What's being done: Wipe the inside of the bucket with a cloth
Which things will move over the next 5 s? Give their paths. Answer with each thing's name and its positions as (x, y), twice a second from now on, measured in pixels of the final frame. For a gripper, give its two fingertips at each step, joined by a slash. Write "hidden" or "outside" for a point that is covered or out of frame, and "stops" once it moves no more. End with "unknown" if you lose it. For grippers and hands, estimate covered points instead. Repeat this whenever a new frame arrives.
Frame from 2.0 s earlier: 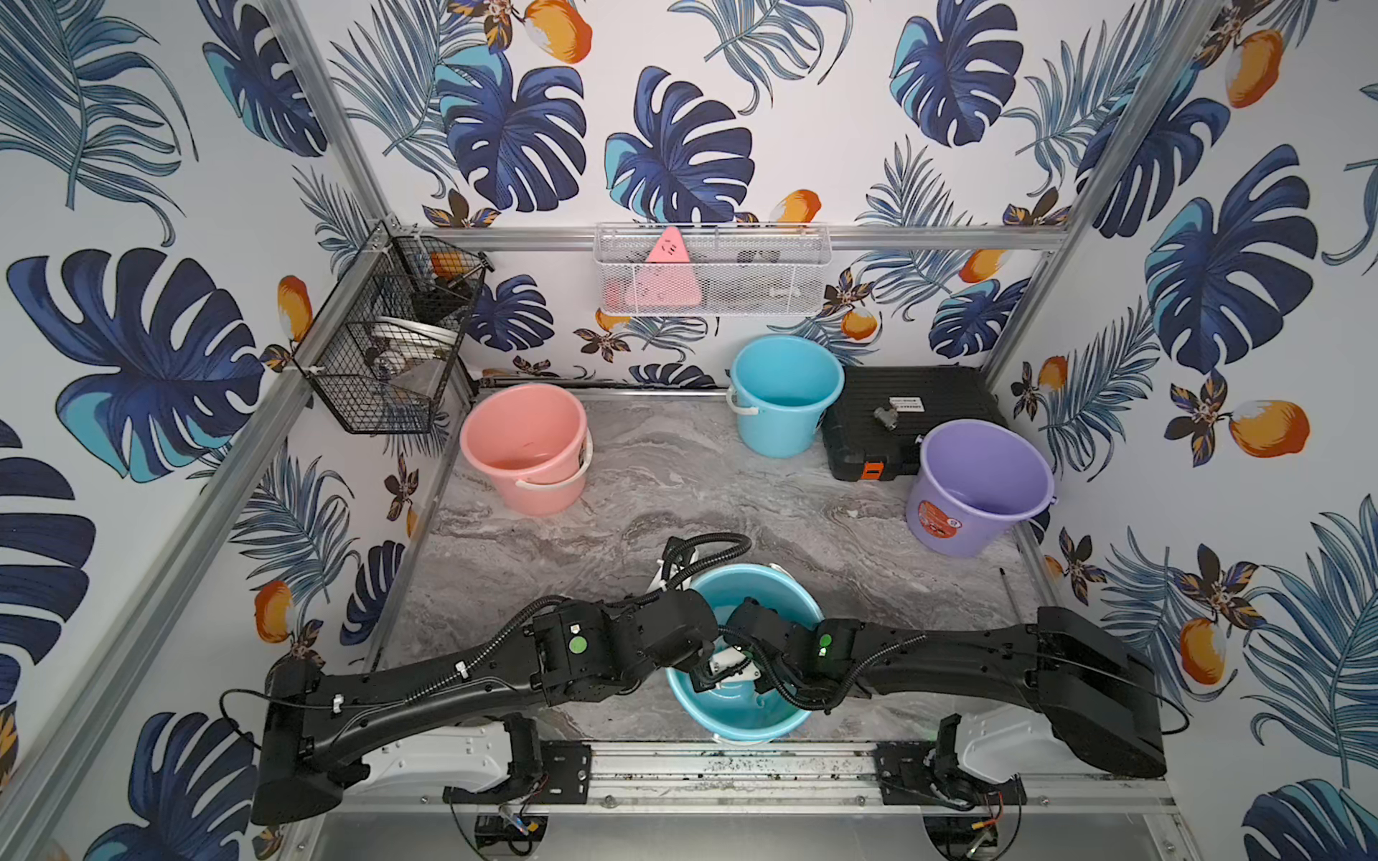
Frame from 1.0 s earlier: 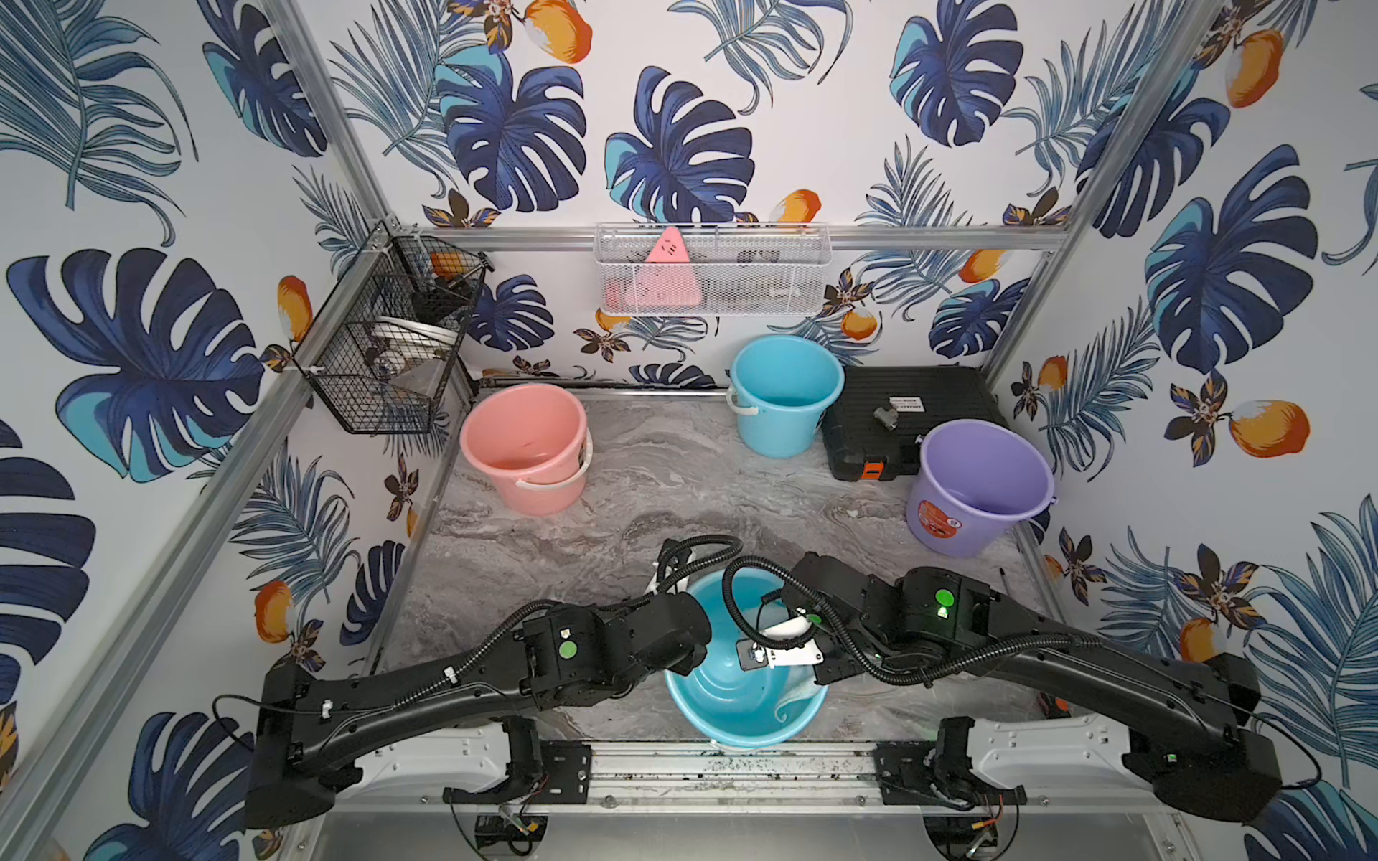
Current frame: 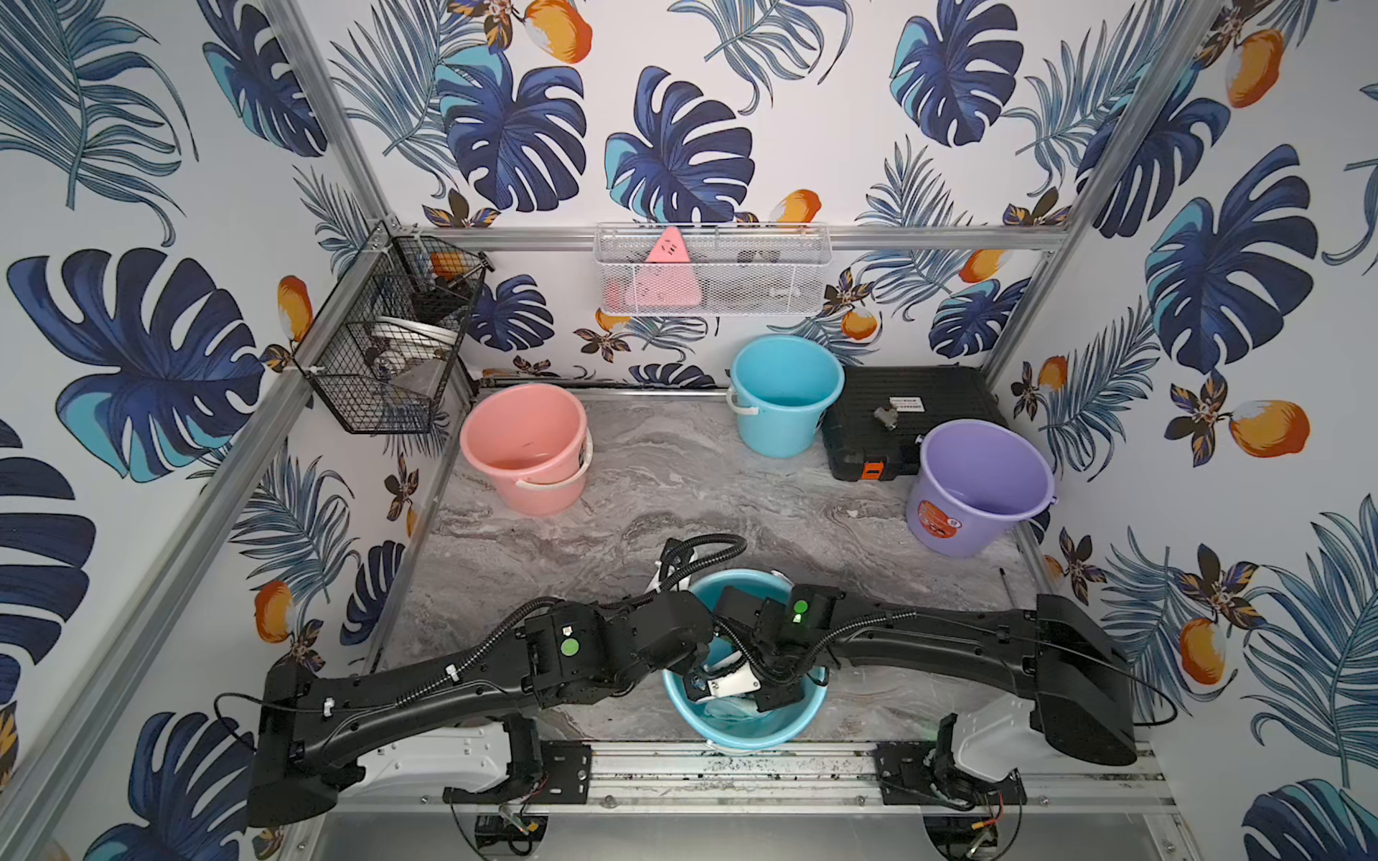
pale mint cloth: (738, 689) (745, 686) (760, 684) (769, 689) (732, 693) (714, 681) (718, 671) (730, 661) (729, 664) (721, 669) (712, 662)
robot's right gripper: (753, 687)/(752, 684) (731, 685)/(730, 682) (757, 660)/(757, 655) (779, 687)/(778, 682) (742, 708)/(742, 704) (723, 698)/(723, 694) (724, 664)/(725, 660) (737, 644)/(737, 640) (729, 659)/(729, 655) (715, 674)/(716, 671) (714, 657)/(716, 654)

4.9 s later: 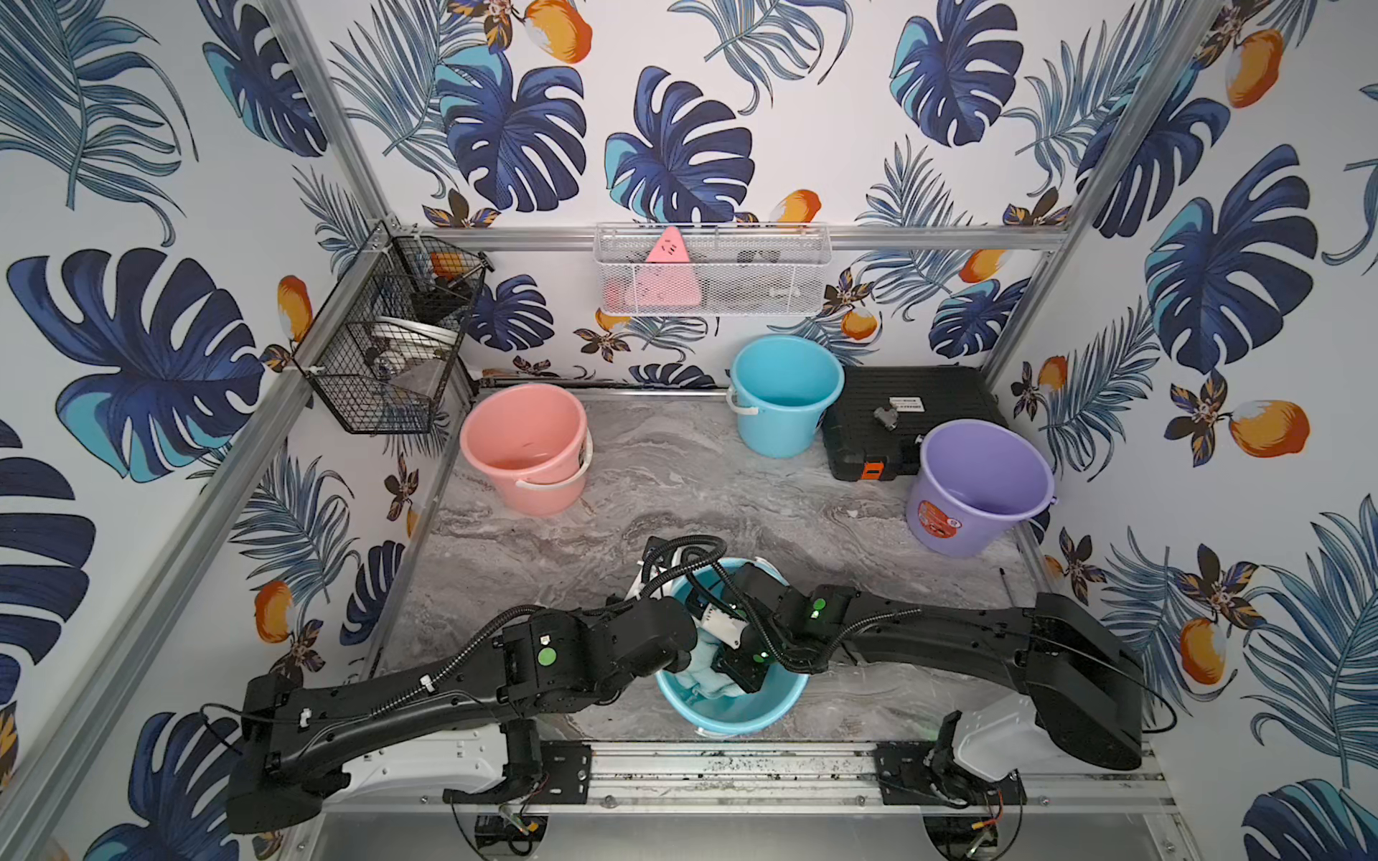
pale mint cloth: (710, 665) (717, 653) (737, 644) (727, 654) (707, 653) (695, 642) (700, 626) (720, 615) stops
robot's right gripper: (715, 665)/(716, 663) (717, 637)/(719, 634) (731, 629)/(732, 626) (714, 645)/(715, 641) (683, 656)/(685, 653) (687, 641)/(689, 639) (701, 623)/(704, 621) (723, 602)/(724, 598) (718, 603)/(718, 599) (712, 615)/(711, 612) (699, 634)/(699, 631)

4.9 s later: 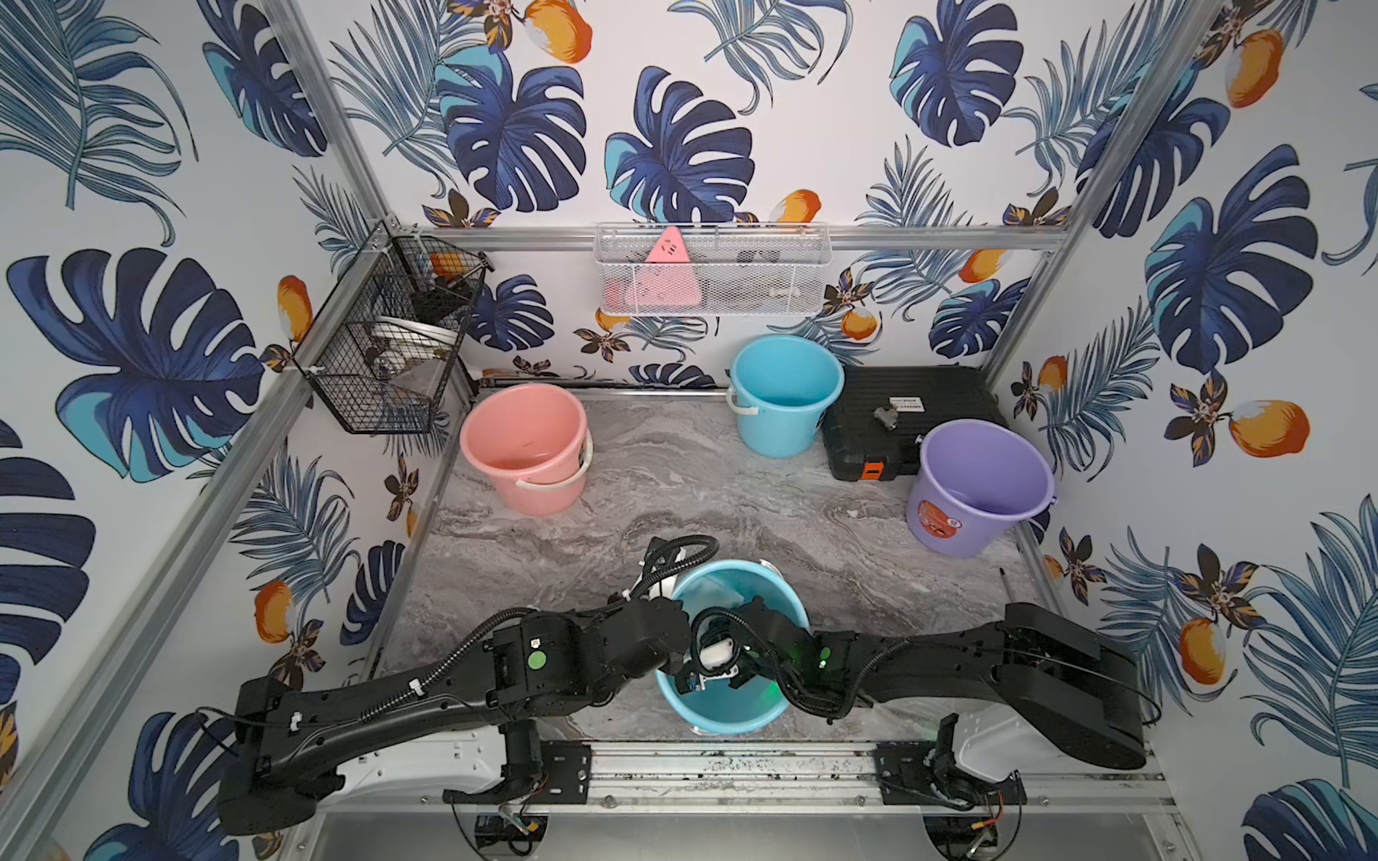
pale mint cloth: (719, 609) (721, 611) (720, 607) (716, 613) (712, 626) (707, 639) (706, 630) (739, 620) (776, 654) (722, 692) (698, 660)
robot's right gripper: (700, 633)/(699, 629) (713, 623)/(712, 619) (710, 607)/(708, 604) (761, 606)/(759, 603) (787, 707)/(784, 703) (694, 707)/(692, 703) (693, 626)/(691, 624) (737, 596)/(735, 594) (803, 670)/(801, 666) (740, 720)/(738, 716) (689, 659)/(688, 655)

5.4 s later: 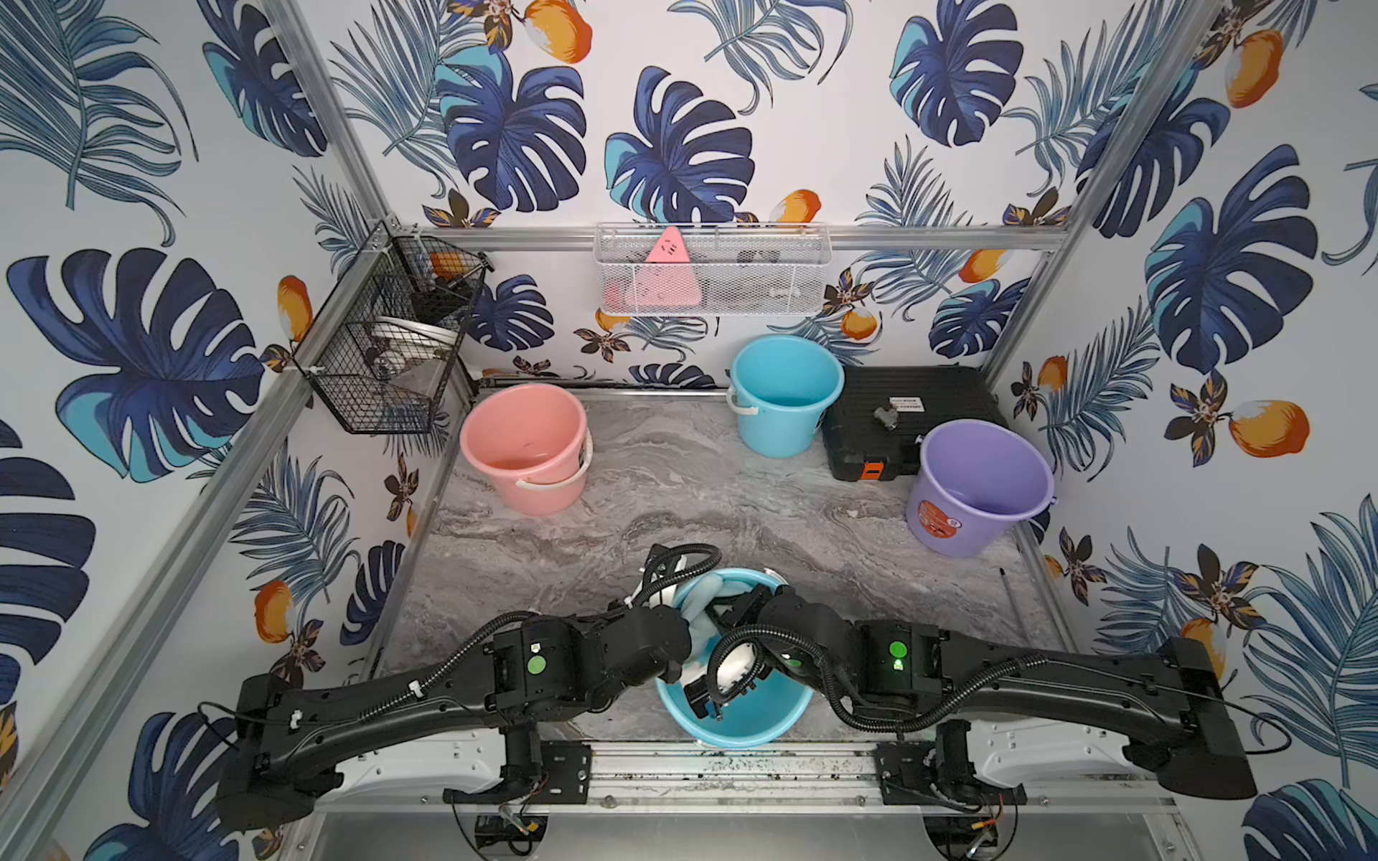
light blue bucket: (734, 657) (732, 652) (734, 655) (737, 659) (737, 638) (727, 562) (702, 474) (680, 430) (669, 427) stops
pale mint cloth: (702, 616) (713, 598) (788, 675) (777, 716) (738, 635) (792, 548) (790, 548) (783, 550) (782, 551) (803, 539) (846, 516)
robot's left gripper: (676, 611)/(682, 614) (672, 608)/(678, 610) (675, 610)/(682, 612) (680, 614)/(686, 617) (682, 601)/(689, 602) (666, 539)/(673, 538) (637, 455)/(642, 452) (618, 422)/(622, 419) (613, 425)/(617, 422) (594, 417)/(615, 401) (653, 394)/(677, 379)
robot's right gripper: (709, 604)/(707, 601) (722, 579)/(721, 577) (801, 626)/(799, 623) (761, 709)/(759, 705) (707, 630)/(707, 625) (816, 552)/(818, 548) (814, 553)/(817, 549) (807, 556)/(809, 552) (803, 558)/(805, 554) (816, 551)/(818, 547) (880, 502)/(884, 499)

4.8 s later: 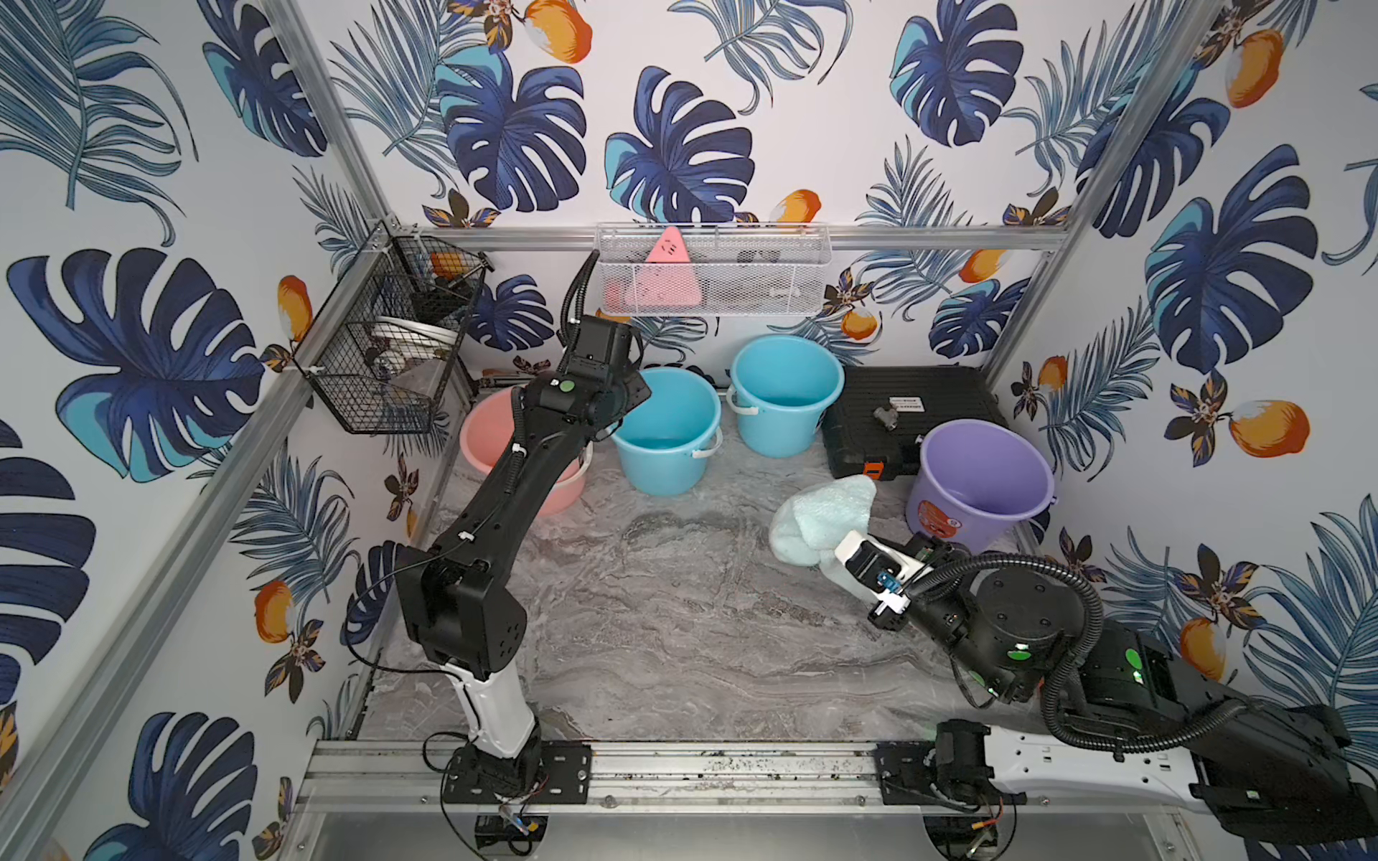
light blue bucket: (784, 394) (784, 394) (784, 394) (784, 394) (788, 394) (806, 389) (803, 447) (795, 522) (759, 580) (739, 614) (723, 643)
pale mint cloth: (825, 527) (879, 500) (892, 492) (893, 486) (891, 493) (897, 489) (886, 498) (871, 509) (803, 557) (756, 603) (720, 639)
robot's left gripper: (611, 398)/(634, 383) (716, 413)/(738, 399) (761, 429)/(779, 410) (770, 425)/(784, 401) (774, 420)/(780, 408) (779, 419)/(781, 413) (793, 454)/(798, 449) (742, 532)/(749, 531) (680, 585)/(687, 587) (657, 624)/(664, 626) (657, 635)/(664, 637)
robot's right gripper: (844, 529)/(848, 525) (912, 486)/(917, 483) (914, 482)/(919, 479) (920, 476)/(925, 473) (916, 480)/(921, 478) (921, 476)/(926, 473) (945, 471)/(950, 468) (899, 494)/(903, 491) (791, 564)/(794, 560) (727, 617)/(727, 613) (731, 645)/(731, 641)

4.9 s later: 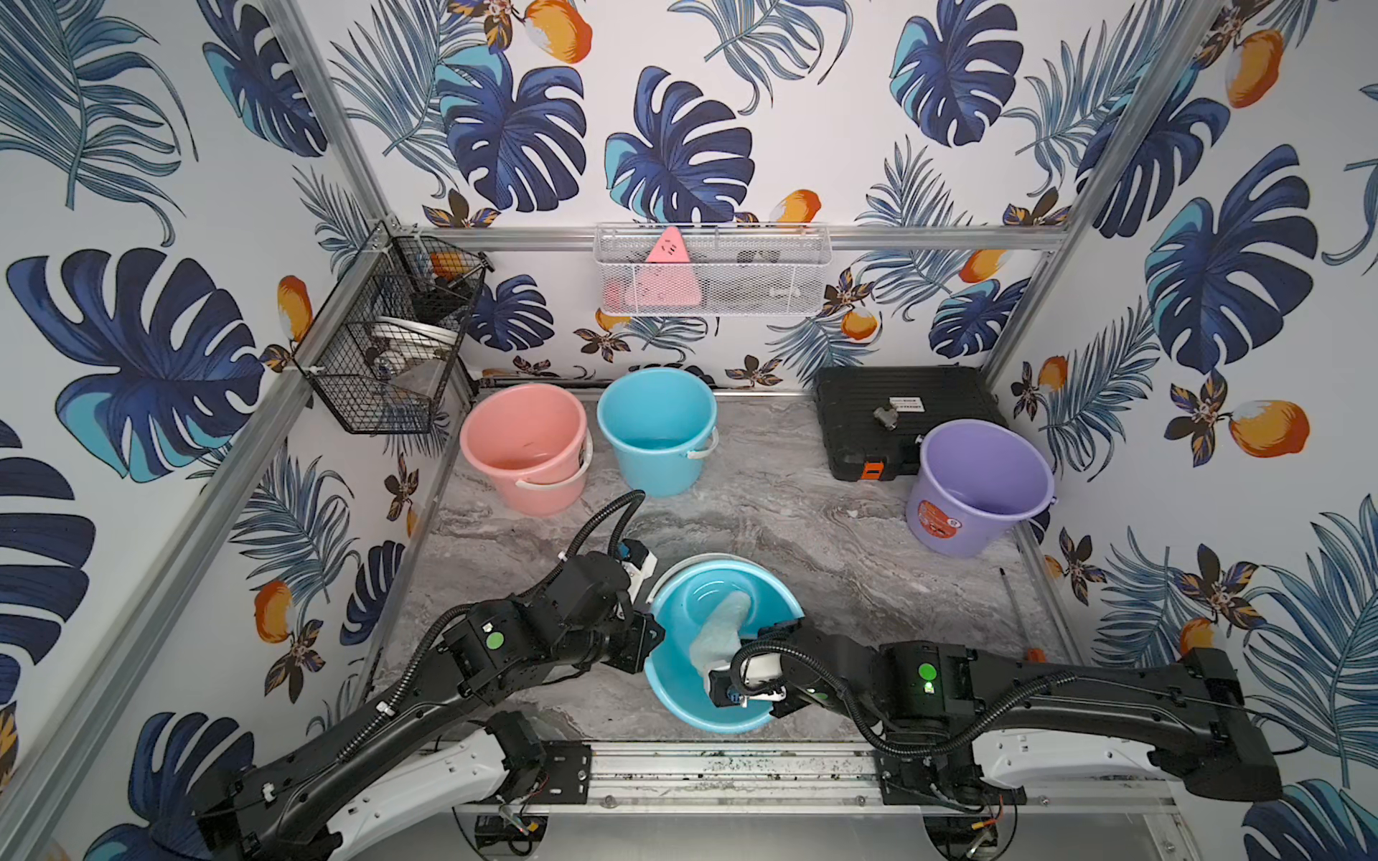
pale mint cloth: (719, 639) (721, 639) (710, 637) (717, 639) (710, 625) (704, 611) (706, 608) (721, 622) (729, 662) (722, 662) (711, 622)
robot's right gripper: (736, 647)/(736, 643) (709, 622)/(708, 619) (696, 599)/(695, 596) (727, 595)/(725, 593) (724, 662)/(723, 658) (687, 641)/(687, 638) (693, 591)/(693, 589) (731, 604)/(730, 600) (735, 658)/(734, 655) (713, 680)/(712, 676) (695, 614)/(694, 611)

